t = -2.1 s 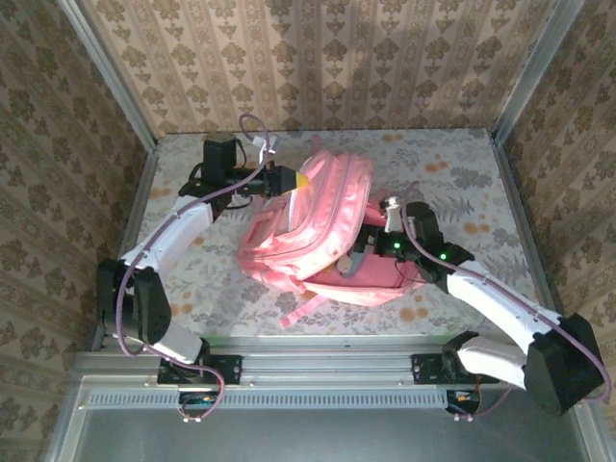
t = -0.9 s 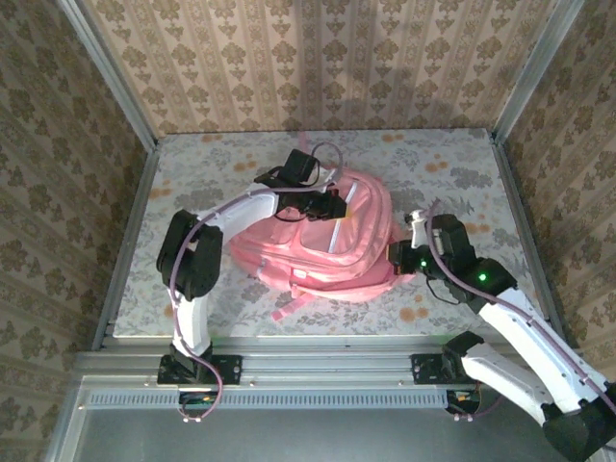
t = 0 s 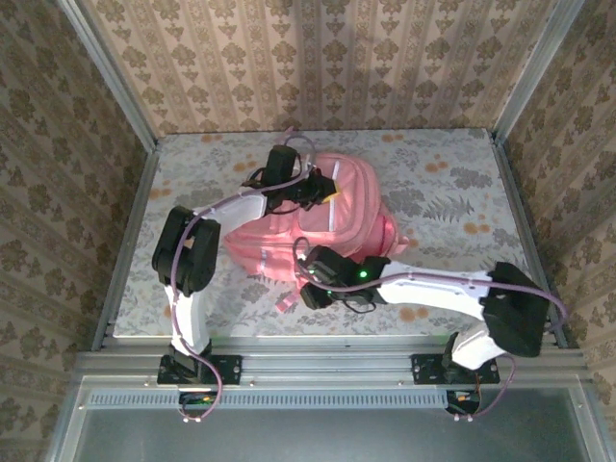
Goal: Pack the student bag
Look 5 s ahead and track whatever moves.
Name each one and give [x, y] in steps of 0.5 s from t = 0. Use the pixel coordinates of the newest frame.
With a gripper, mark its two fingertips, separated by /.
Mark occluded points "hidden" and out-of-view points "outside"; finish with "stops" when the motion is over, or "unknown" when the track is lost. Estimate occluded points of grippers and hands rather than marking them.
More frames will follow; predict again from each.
robot's left gripper: [338, 193]/[338, 193] [332, 186]/[333, 186] [332, 186]/[332, 185] [331, 185]/[331, 185] [325, 187]/[328, 183] [262, 200]/[275, 186] [251, 276]/[263, 259] [252, 271]/[259, 261] [245, 260]/[245, 259] [235, 255]/[235, 254] [249, 217]/[261, 203]
robot's right gripper: [307, 296]/[318, 289] [296, 293]/[311, 286] [298, 289]/[313, 282] [294, 280]/[305, 276] [300, 278]/[302, 277] [303, 277]/[304, 277] [293, 275]/[294, 275] [290, 278]/[292, 278] [303, 281]/[304, 280] [348, 274]/[349, 274] [332, 287]/[333, 286]

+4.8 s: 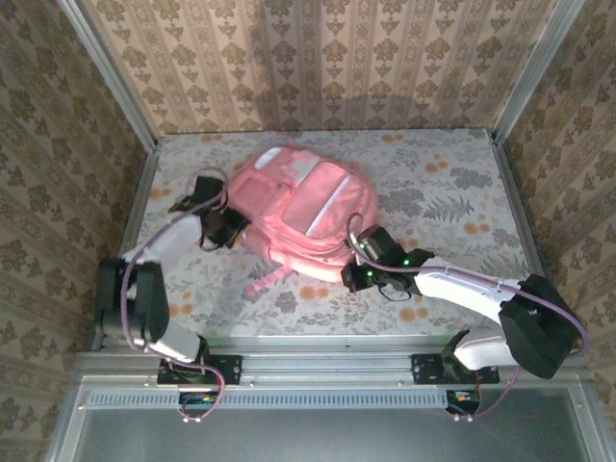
pink backpack: [304, 214] [337, 212] stops
robot's left gripper: [239, 239]/[247, 228] [243, 221]/[257, 207] [280, 252]/[291, 241] [289, 247]/[293, 243] [290, 245]/[290, 244] [273, 236]/[273, 235] [296, 254]/[302, 247] [310, 264]/[317, 257] [314, 267]/[319, 262] [315, 269]/[318, 266] [311, 264]/[311, 264]
robot's right gripper: [343, 279]/[344, 279] [314, 291]/[315, 291] [300, 282]/[302, 282] [300, 281]/[301, 281] [303, 280]/[304, 280] [329, 288]/[330, 288] [334, 293]/[335, 293] [334, 291]/[335, 290] stops

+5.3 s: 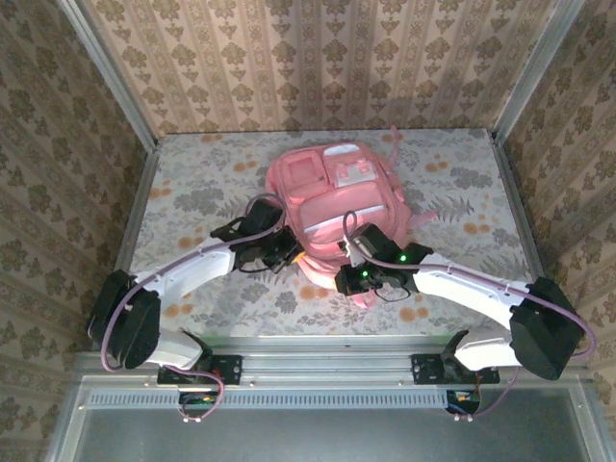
pink backpack: [339, 213] [334, 214] [331, 211] [325, 202] [325, 200] [325, 199] [325, 199] [325, 200] stops
robot's left gripper: [300, 254]/[301, 253] [282, 246]/[282, 246] [268, 232]/[269, 232] [243, 245]/[251, 235] [264, 263]/[272, 253] [263, 249]/[269, 241] [264, 253]/[273, 242] [268, 248]/[268, 247] [260, 242]/[261, 242] stops
robot's right gripper: [337, 288]/[339, 287] [358, 280]/[360, 280] [331, 288]/[333, 288] [279, 268]/[280, 268] [274, 270]/[275, 270] [275, 270]/[276, 270] [275, 270]/[276, 270] [278, 270]/[279, 270] [303, 266]/[304, 266] [346, 259]/[347, 259] [361, 252]/[365, 254]

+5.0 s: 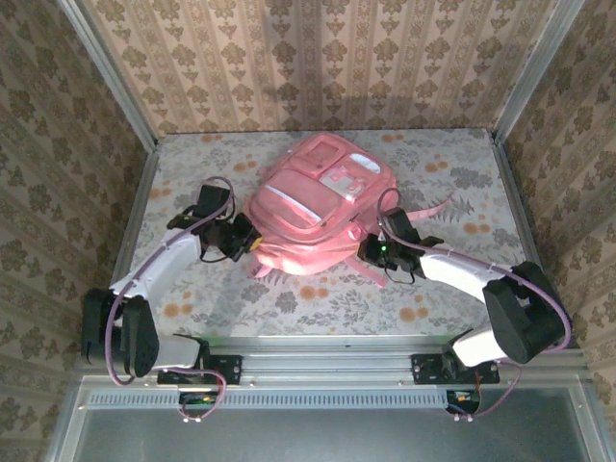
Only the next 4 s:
pink backpack: [321, 203] [331, 210] [335, 219] stops
robot's left gripper: [258, 241]/[258, 241] [293, 265]/[294, 264] [330, 280]/[335, 279] [319, 275]/[350, 276] [239, 215]/[272, 222] [173, 232]/[206, 227] [193, 221]/[226, 222] [188, 218]/[221, 219] [188, 218]/[221, 219]
robot's right gripper: [361, 252]/[365, 254] [372, 254]/[391, 262] [395, 250]/[416, 258] [389, 239]/[420, 245] [396, 220]/[432, 212] [418, 209]/[453, 211] [420, 218]/[453, 222] [416, 211]/[449, 213] [412, 212]/[446, 213]

